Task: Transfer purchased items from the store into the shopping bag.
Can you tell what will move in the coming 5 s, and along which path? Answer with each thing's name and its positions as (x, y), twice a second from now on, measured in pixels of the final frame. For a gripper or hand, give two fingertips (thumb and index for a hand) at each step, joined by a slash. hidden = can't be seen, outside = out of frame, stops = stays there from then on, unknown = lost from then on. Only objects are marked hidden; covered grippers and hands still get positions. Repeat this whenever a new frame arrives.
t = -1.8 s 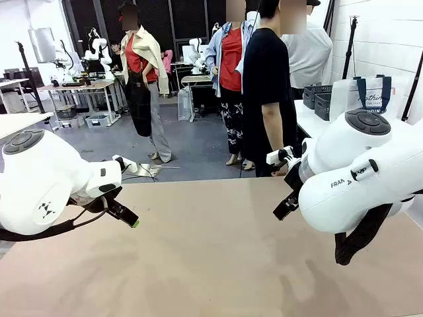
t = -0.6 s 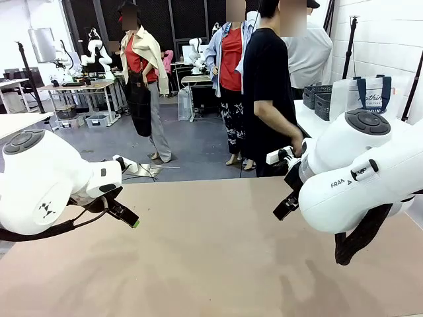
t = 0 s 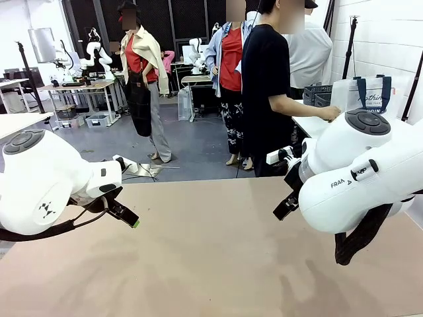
translucent shopping bag with navy handles: (363, 104) (360, 105) (331, 100) (292, 109) (250, 138) (226, 167) (210, 193) (207, 200) stops
hand on the left: (341, 111)/(339, 120) (330, 110)/(332, 122) (301, 108)/(302, 119) (267, 112)/(266, 122) (232, 128)/(231, 139) (213, 150)/(214, 164) (196, 174)/(198, 189) (190, 178)/(192, 194) (193, 170)/(193, 185) (196, 163)/(193, 175) (203, 162)/(199, 173)
hand on the right: outside (294, 118)/(295, 124) outside outside (272, 143)/(274, 160) (247, 166)/(254, 184) (233, 190)/(239, 210) (233, 196)/(239, 218) (250, 184)/(256, 201) (268, 172)/(273, 184) (278, 165)/(283, 174)

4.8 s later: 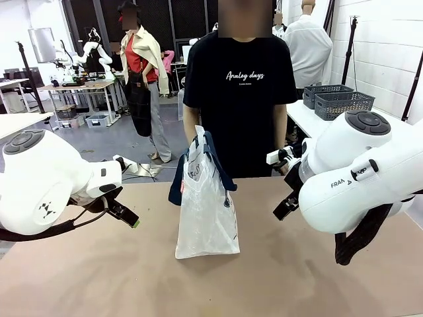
dark gray plastic basket: (344, 106) (344, 106) (344, 106) (344, 106) (344, 106) (344, 106) (344, 106) (344, 106) (350, 104) (349, 112) (330, 139)
hand on the left: (198, 158)/(194, 170) (210, 167)/(206, 177) (223, 176)/(218, 185) (265, 174)/(259, 181) outside (338, 101)/(331, 115) (341, 103)/(335, 115) (345, 105)/(339, 115) (348, 103)/(348, 112) (334, 106)/(340, 116) (298, 122)/(303, 136)
hand on the right: (278, 165)/(283, 174) outside outside outside outside outside outside (314, 101)/(318, 109) (316, 104)/(323, 111) (309, 114)/(317, 120) (289, 129)/(295, 138)
robot's left gripper: (136, 225)/(115, 213) (143, 224)/(121, 214) (140, 196)/(117, 190) (149, 176)/(126, 169) (147, 180)/(124, 173) (151, 173)/(128, 167) (169, 147)/(144, 146) (182, 145)/(157, 148) (189, 146)/(165, 151) (198, 154)/(173, 159) (199, 147)/(175, 153)
robot's right gripper: (300, 202)/(277, 218) (296, 208)/(274, 223) (280, 180)/(255, 192) (267, 147)/(243, 159) (269, 153)/(245, 165) (264, 144)/(240, 154) (236, 126)/(211, 132) (225, 128)/(199, 133) (227, 137)/(200, 142) (232, 145)/(205, 149) (234, 148)/(207, 151)

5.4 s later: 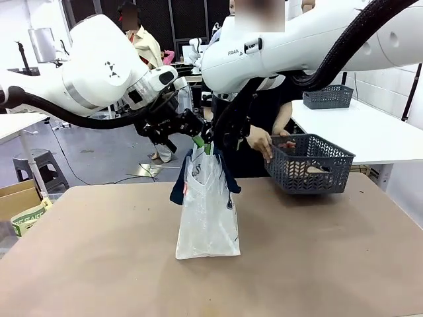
translucent shopping bag with navy handles: (208, 200) (208, 200) (207, 200) (206, 198) (203, 195) (204, 191) stops
dark gray plastic basket: (309, 164) (316, 186) (321, 198) (323, 203) stops
brown spiral notebook: (307, 170) (307, 188) (310, 200) (311, 205) (311, 202) (304, 182) (278, 144) (271, 141) (264, 138) (264, 139) (253, 133)
black rectangular tool: hidden hidden hidden hidden hidden hidden (303, 210) (303, 210) (303, 210) (308, 212) (311, 181)
slim yellow and black tool: hidden hidden hidden hidden hidden hidden (305, 215) (305, 214) (305, 213) (305, 210) (309, 180)
white marker with black cap: hidden (322, 182) (328, 192) (330, 197) (330, 197) hidden (330, 196) (330, 196) (330, 196) hidden hidden
gray marker with black cap: hidden (328, 182) (334, 192) (337, 197) (337, 197) hidden (336, 196) (336, 196) (336, 196) hidden hidden
red-handled screwdriver: hidden (296, 177) (299, 187) (301, 191) (301, 191) hidden (299, 192) stops
hand on the left: (271, 141)/(272, 158) (276, 157)/(274, 175) (279, 169)/(276, 187) (280, 174)/(277, 193) (280, 174)/(277, 193) (281, 168)/(277, 183) (270, 132)/(276, 147) (261, 129)/(266, 143) (252, 127)/(257, 139) (251, 128)/(256, 140) (243, 125)/(251, 133)
hand on the right: (281, 134)/(288, 146) (289, 145)/(297, 159) (291, 146)/(300, 168) (300, 172)/(317, 188) (307, 192)/(333, 198) (306, 167)/(318, 170) (279, 135)/(283, 144) (287, 167)/(293, 175) (295, 199)/(303, 206) (301, 209)/(310, 215) (307, 183)/(313, 191)
robot's left gripper: (201, 145)/(177, 151) (200, 157)/(175, 162) (199, 158)/(179, 162) (192, 162)/(183, 164) (174, 164)/(174, 164) (165, 163)/(165, 163) (167, 165)/(167, 165) (168, 167)/(168, 167) (163, 165)/(163, 165) stops
robot's right gripper: (234, 150)/(207, 153) (233, 151)/(206, 155) (233, 153)/(207, 155) (227, 158)/(215, 159) (233, 158)/(232, 158) (245, 153)/(245, 153) (248, 153)/(248, 153) (247, 152)/(247, 152) (250, 154)/(249, 154) (254, 156)/(254, 156) (254, 156)/(253, 156)

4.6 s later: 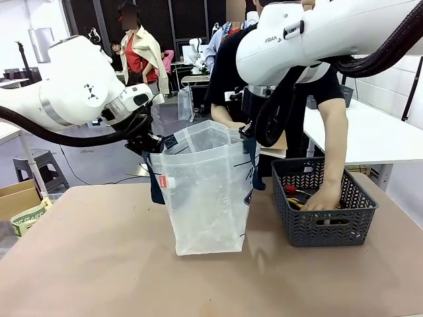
brown spiral notebook: (264, 140) (251, 132) (227, 113) (201, 103) (197, 128) (200, 156) (205, 202) (208, 210) (208, 210) (209, 213) (210, 215)
black rectangular tool: (309, 212) (312, 174) (307, 142) (290, 132) (278, 139) hidden hidden (200, 92) (196, 128) (197, 195) (197, 231)
slim yellow and black tool: (305, 209) (310, 172) (315, 141) (302, 133) (280, 141) hidden hidden (200, 104) (207, 158) (213, 213) (211, 234)
hand on the left: (251, 129)/(256, 140) (240, 124)/(250, 132) (218, 103)/(219, 112) (190, 88)/(175, 101) (183, 116)/(169, 129) (183, 140)/(169, 155) (188, 138)/(180, 151) (167, 97)/(178, 109) (175, 110)/(185, 119) (182, 117)/(188, 124) (211, 120)/(215, 128)
hand on the right: (302, 210)/(311, 216) (309, 176)/(313, 184) (308, 141)/(305, 153) (293, 123)/(285, 136) (280, 120)/(275, 132) (278, 107)/(273, 119) (254, 100)/(249, 113) (206, 88)/(203, 102) (203, 131)/(209, 141) (192, 143)/(201, 151) (239, 155)/(251, 162)

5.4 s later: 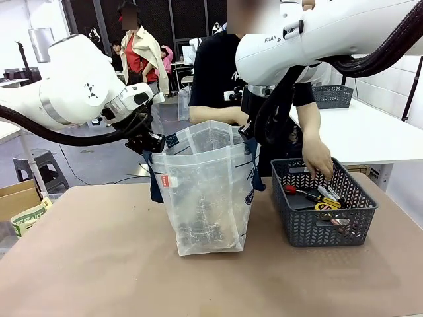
yellow tape measure: (325, 209) (322, 211) (309, 213) (305, 190) (263, 131) (203, 107) (200, 155) (204, 226) stops
yellow utility knife: (327, 201) (329, 202) (331, 205) (331, 190) (293, 143) (226, 113) (207, 157) (209, 236) stops
white marker with black cap: (329, 195) (325, 197) (325, 200) (324, 181) (321, 153) hidden (209, 142) (204, 238) stops
gray marker with black cap: (336, 196) (331, 197) (329, 199) (328, 181) (326, 155) hidden (214, 144) (212, 238) stops
red-handled screwdriver: (299, 192) (299, 192) (307, 192) (315, 181) (311, 154) hidden hidden hidden hidden hidden hidden
black pen: (311, 208) (311, 208) (317, 205) (318, 205) stops
hand on the left: (247, 124)/(251, 131) (305, 201)/(297, 207) (313, 188)/(305, 197) (309, 179)/(304, 192) (264, 119)/(262, 138) (206, 95)/(199, 112) (203, 122)/(194, 139) (203, 135)/(198, 151) (240, 155)/(233, 168) (277, 176)/(269, 186) (308, 194)/(299, 200)
hand on the right: (313, 177)/(329, 180) (309, 195)/(329, 200) (315, 192)/(332, 200) (318, 181)/(332, 185) (289, 134)/(295, 141) (228, 99)/(230, 112) (207, 109)/(209, 127) (207, 125)/(204, 149) (243, 147)/(243, 166) (280, 169)/(283, 184) (311, 190)/(318, 200)

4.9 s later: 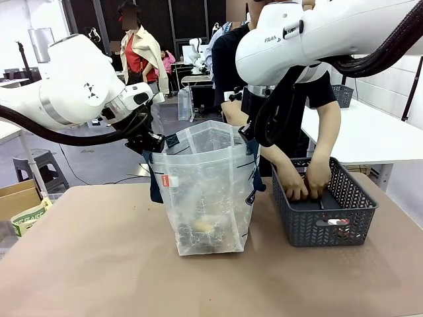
short red and black screwdriver: (292, 190) (295, 198) (288, 192) (238, 134) (204, 110) (194, 136) (190, 190) (187, 238) stops
black pen: (322, 206) (318, 205) (300, 191) (241, 134) (203, 112) (197, 143) hidden hidden hidden hidden hidden
white and red glue stick: (338, 223) (338, 223) (325, 210) (262, 147) (220, 122) (208, 152) (213, 195) (221, 232) stops
hand on the left: (306, 193)/(297, 199) (314, 197)/(306, 203) (304, 184)/(295, 190) (245, 126)/(239, 135) (207, 103)/(202, 114) (200, 130)/(190, 146) (202, 140)/(194, 155) (207, 146)/(202, 158) (210, 148)/(205, 160) stops
hand on the right: (309, 187)/(315, 197) (319, 201)/(328, 211) (311, 197)/(322, 209) (256, 139)/(264, 149) (220, 109)/(222, 122) (210, 121)/(205, 145) (244, 140)/(245, 157) (281, 157)/(288, 165) (287, 160)/(292, 168) (292, 164)/(296, 172) (287, 153)/(294, 170)

